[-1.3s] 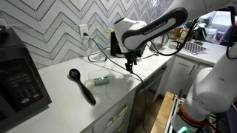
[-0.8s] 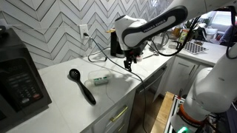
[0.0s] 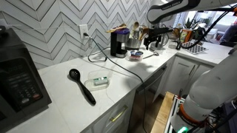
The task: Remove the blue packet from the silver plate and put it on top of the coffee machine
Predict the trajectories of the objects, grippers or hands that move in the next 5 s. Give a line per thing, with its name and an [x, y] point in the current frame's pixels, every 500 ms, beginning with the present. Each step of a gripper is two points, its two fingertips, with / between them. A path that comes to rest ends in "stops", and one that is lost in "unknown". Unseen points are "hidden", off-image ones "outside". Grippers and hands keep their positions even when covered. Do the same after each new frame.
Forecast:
gripper: [156, 47]/[148, 50] [159, 48]/[150, 49] [155, 51]/[146, 50] [149, 51]/[140, 48] [142, 51]/[138, 47] [141, 52]/[137, 48] [139, 53]/[137, 52] [138, 52]/[138, 51] [140, 40]/[139, 40] [144, 49]/[139, 46] [145, 53]/[138, 49]

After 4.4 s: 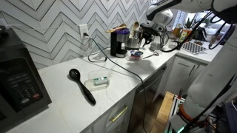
blue packet: [137, 54] [137, 54] [137, 54] [137, 54] [137, 53] [138, 49] [142, 36] [139, 22] [128, 23] [123, 27] [121, 28]
gripper: [143, 47]/[139, 44] [145, 53]/[138, 49] [142, 53]/[139, 51] [140, 54]/[136, 52] [137, 53]/[137, 53] [136, 50]/[136, 50] [144, 38]/[144, 38] [139, 20]/[138, 20] [125, 20]/[125, 20] [124, 25]/[124, 25] [124, 26]/[122, 24]

